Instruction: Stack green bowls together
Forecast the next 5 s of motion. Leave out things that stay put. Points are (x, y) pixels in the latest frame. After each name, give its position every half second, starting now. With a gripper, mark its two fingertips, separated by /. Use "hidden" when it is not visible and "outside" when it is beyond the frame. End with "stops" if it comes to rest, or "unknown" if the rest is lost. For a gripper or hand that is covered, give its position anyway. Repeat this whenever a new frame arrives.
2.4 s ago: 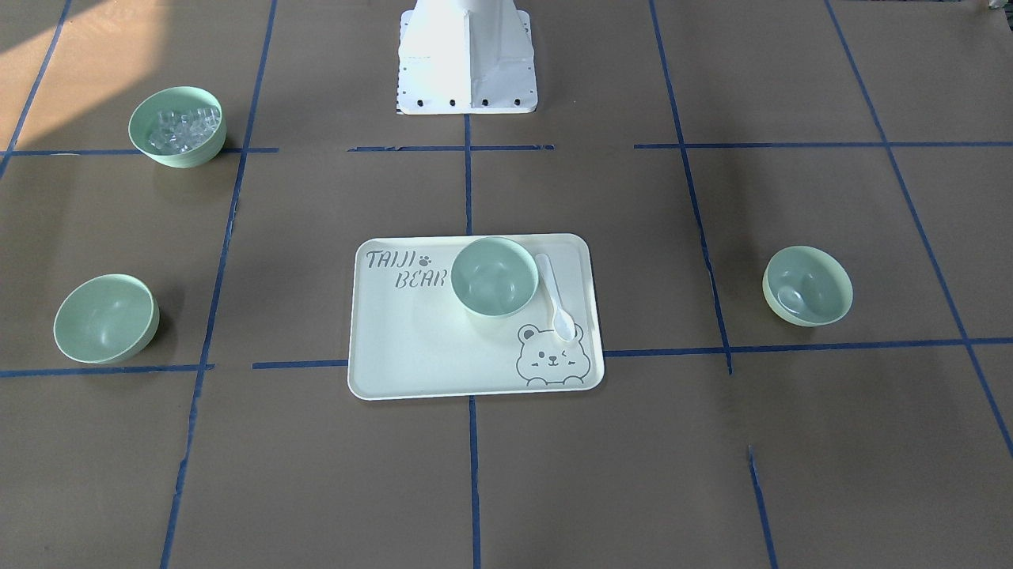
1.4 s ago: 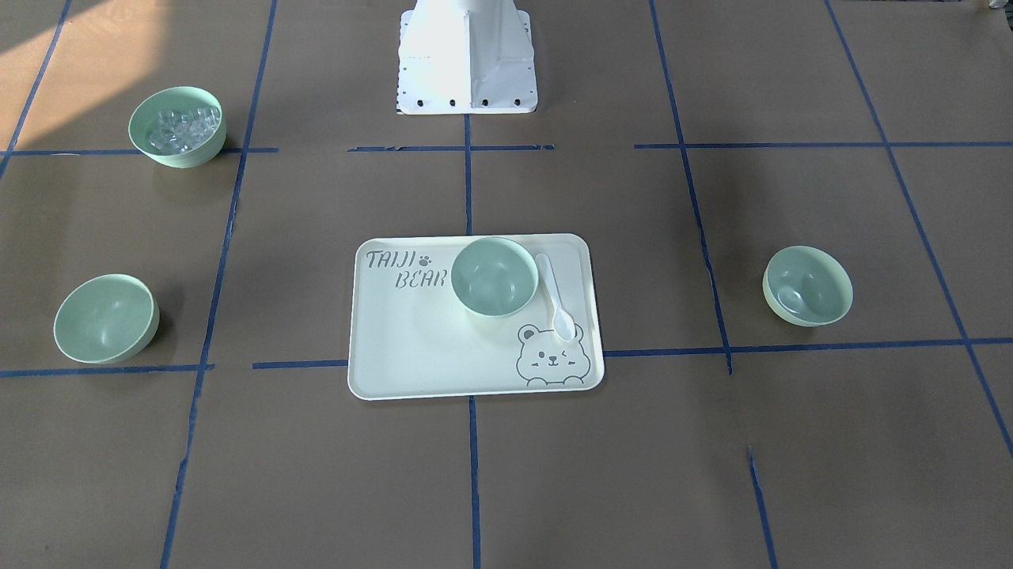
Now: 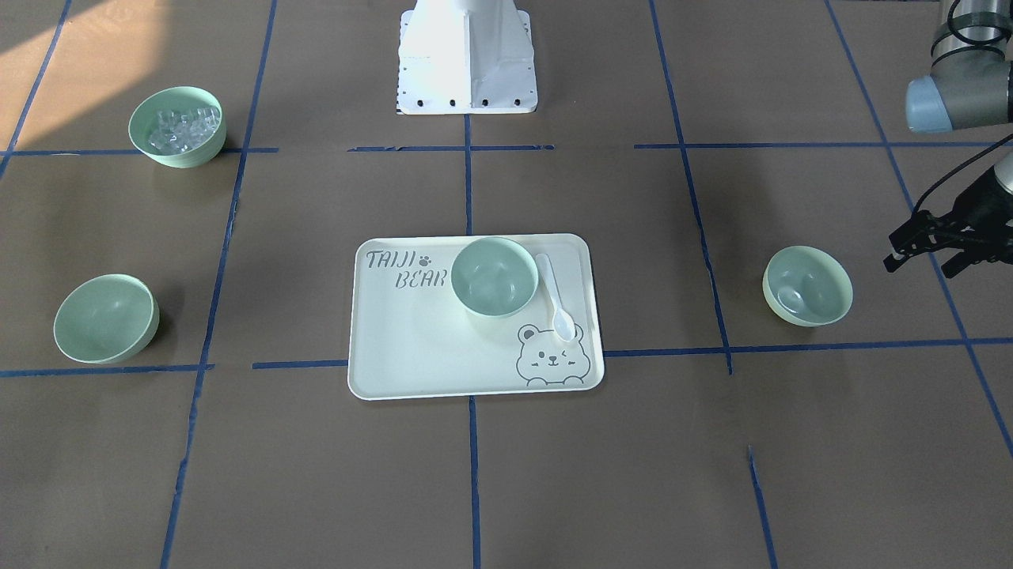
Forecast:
empty green bowl: (807, 286) (807, 286) (808, 283) (812, 273) (823, 260) (830, 252) (825, 254) (742, 274) (661, 285) (589, 277) (516, 269)
empty green bowl: (106, 319) (106, 319) (106, 319) (106, 319) (106, 319) (106, 319) (106, 319) (101, 321) (97, 324) (92, 329) (87, 334)
robot's left gripper: (944, 274)/(889, 268) (893, 283)/(841, 280) (859, 287)/(815, 286) (836, 283)/(830, 282) (860, 264)/(858, 264) (860, 254)/(858, 254) (854, 260)/(852, 260) (801, 278)/(798, 278) (681, 287)/(679, 287) (572, 278)/(569, 278) (539, 265)/(536, 266)
robot's right gripper: outside (7, 274)/outside (33, 293)/outside (53, 294)/outside (77, 304)/(15, 311) (93, 321)/(35, 328) (86, 328)/(73, 330) (83, 330)/(80, 331) (66, 339)/(63, 340) (51, 347)/(48, 348) (57, 349)/(54, 350)

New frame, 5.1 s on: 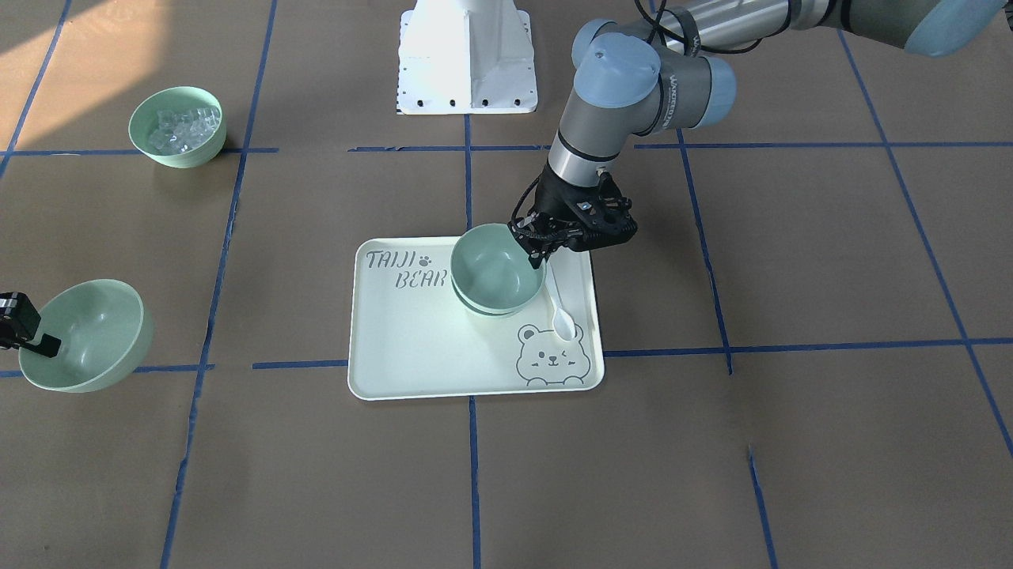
empty green bowl: (85, 335) (88, 334) (123, 327) (239, 303) (355, 279) (454, 256) (482, 256) (491, 260) (492, 264) stops
robot's left gripper: (536, 264)/(534, 264) (532, 259)/(529, 259) (546, 255)/(522, 259) (609, 255)/(552, 261) (709, 263)/(646, 265) (824, 274)/(757, 271) (878, 275)/(809, 271) (888, 276)/(819, 271) (892, 276)/(823, 272) (919, 278)/(849, 272) (1010, 267)/(937, 258)
robot's right gripper: (58, 349)/(55, 350) (59, 350)/(56, 351) (69, 346)/(66, 347) (171, 331)/(168, 331) (316, 297)/(314, 298) (417, 268)/(414, 269) (448, 268)/(445, 269) (454, 267)/(450, 268) (474, 265)/(432, 273) (436, 268)/(376, 275) (299, 280)/(234, 290)

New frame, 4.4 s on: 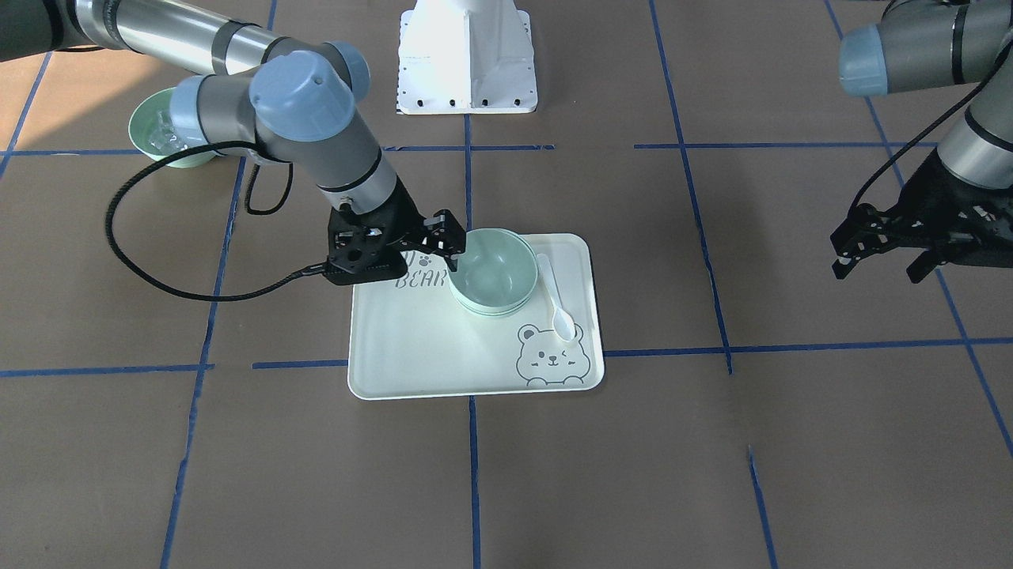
robot's left gripper: (910, 278)/(840, 274) (994, 268)/(922, 260) outside outside outside outside outside outside outside stops
robot's right gripper: (452, 267)/(392, 274) (321, 278)/(257, 287) (123, 286)/(53, 303) outside outside outside outside outside outside stops

